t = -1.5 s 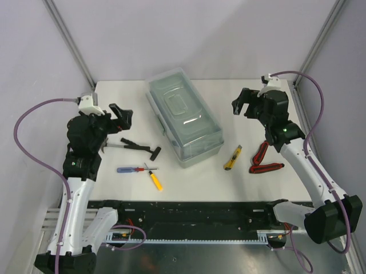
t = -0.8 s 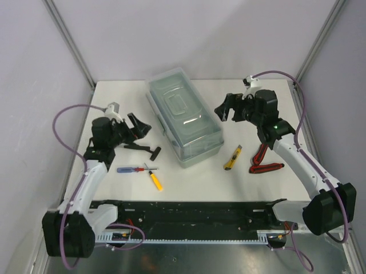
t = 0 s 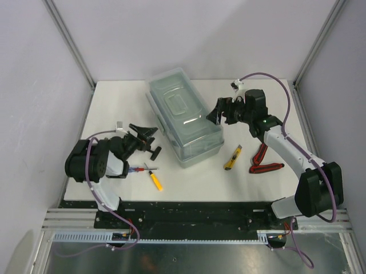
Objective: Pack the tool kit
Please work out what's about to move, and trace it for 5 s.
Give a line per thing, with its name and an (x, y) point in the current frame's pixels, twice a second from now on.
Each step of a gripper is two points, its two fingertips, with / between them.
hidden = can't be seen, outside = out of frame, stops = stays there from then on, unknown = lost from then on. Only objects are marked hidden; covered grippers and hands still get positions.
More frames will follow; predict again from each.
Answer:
green toolbox with clear lid: (184, 118) (185, 117) (186, 116) (187, 115) (193, 111) (197, 108) stops
robot's left gripper: (154, 137)/(157, 128) (155, 134)/(157, 125) (156, 127)/(159, 119) (159, 125)/(161, 116) (169, 118)/(170, 108) (175, 117)/(174, 106) (177, 110)/(176, 102) (177, 109)/(176, 103) (176, 109)/(176, 103) (174, 111)/(174, 104) (171, 112)/(172, 106)

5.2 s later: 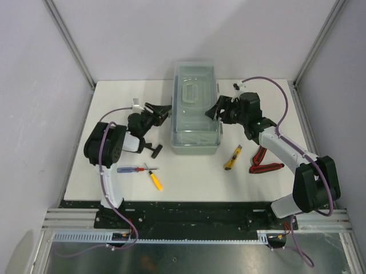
robot's left gripper: (170, 111)/(172, 106) (167, 112)/(171, 106) (164, 111)/(170, 105) (165, 114)/(170, 110) (163, 118)/(169, 114) (159, 110)/(168, 104) (162, 107)/(170, 102) (171, 112)/(180, 109) stops
robot's right gripper: (206, 115)/(218, 116) (206, 114)/(218, 116) (206, 114)/(218, 116) (205, 114)/(217, 116) (205, 114)/(217, 115) (204, 113)/(216, 114) (210, 109)/(224, 110) (202, 103)/(218, 96) (190, 104)/(200, 96) (185, 102)/(195, 92) (184, 98)/(193, 90)

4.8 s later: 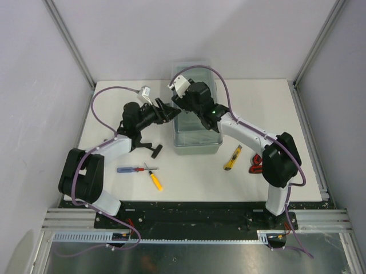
robot's right gripper: (184, 99)/(193, 91) (187, 98)/(196, 91) (207, 91)/(217, 86) (197, 101)/(208, 92) (188, 103)/(197, 92) (188, 98)/(196, 89) (191, 95)/(199, 88) (203, 92)/(212, 86) (206, 92)/(215, 91) (200, 94)/(207, 96) (203, 95)/(203, 95)

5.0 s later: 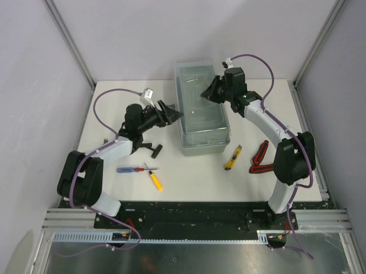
green toolbox with clear lid: (202, 108) (202, 106) (201, 103) (205, 101) (209, 99) (211, 98) (211, 98) (200, 103) stops
robot's left gripper: (175, 116)/(183, 114) (166, 125)/(178, 121) (164, 134)/(175, 129) (168, 134)/(179, 129) (173, 131)/(183, 127) (179, 129)/(186, 126) (182, 124)/(182, 124) (176, 123)/(176, 123) stops
robot's right gripper: (203, 95)/(203, 95) (204, 91)/(204, 92) (212, 84)/(212, 84) (221, 82)/(221, 82) (227, 82)/(227, 82) (230, 82)/(230, 82) (246, 77)/(245, 81) (243, 79)/(243, 85) (201, 79)/(209, 81) (203, 88)/(210, 90) (210, 86)/(210, 86)

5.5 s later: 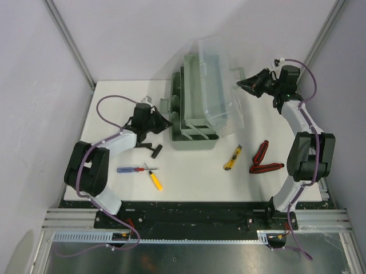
robot's left gripper: (170, 124)/(170, 124) (162, 125)/(162, 125) (158, 125)/(158, 125) (157, 125)/(157, 125) (157, 125)/(157, 125) (158, 124)/(158, 124) (159, 122)/(159, 122) (160, 122)/(160, 122) (160, 121)/(160, 121) (158, 128)/(164, 124) (152, 124)/(166, 119)
robot's right gripper: (239, 83)/(239, 83) (238, 86)/(238, 87) (236, 89)/(236, 95) (242, 95)/(244, 104) (242, 105)/(245, 113) (245, 114)/(250, 121) (247, 121)/(253, 127) (248, 122)/(254, 127) (254, 124)/(260, 129) (253, 125)/(260, 130) (266, 104)/(276, 111)

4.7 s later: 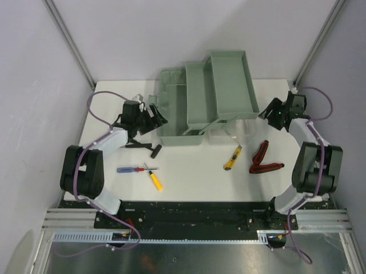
claw hammer with black grip: (128, 145) (128, 145) (128, 145) (128, 145) (128, 145) (126, 142) (136, 130) (156, 108) (171, 99) (180, 113) (181, 114)
robot's left gripper: (154, 128)/(166, 121) (145, 128)/(161, 123) (124, 150)/(136, 136) (128, 149)/(135, 139) (130, 150)/(136, 141) (133, 145)/(134, 143) (130, 142)/(130, 142) (147, 107)/(148, 107) (172, 106)/(173, 106) (181, 117)/(181, 117) (178, 118)/(186, 116)
robot's right gripper: (260, 115)/(268, 122) (259, 101)/(271, 105) (244, 111)/(256, 112) (242, 113)/(255, 114) (248, 112)/(260, 115) (247, 112)/(260, 115) (249, 111)/(261, 113) (249, 110)/(261, 112) (250, 109)/(263, 112) stops

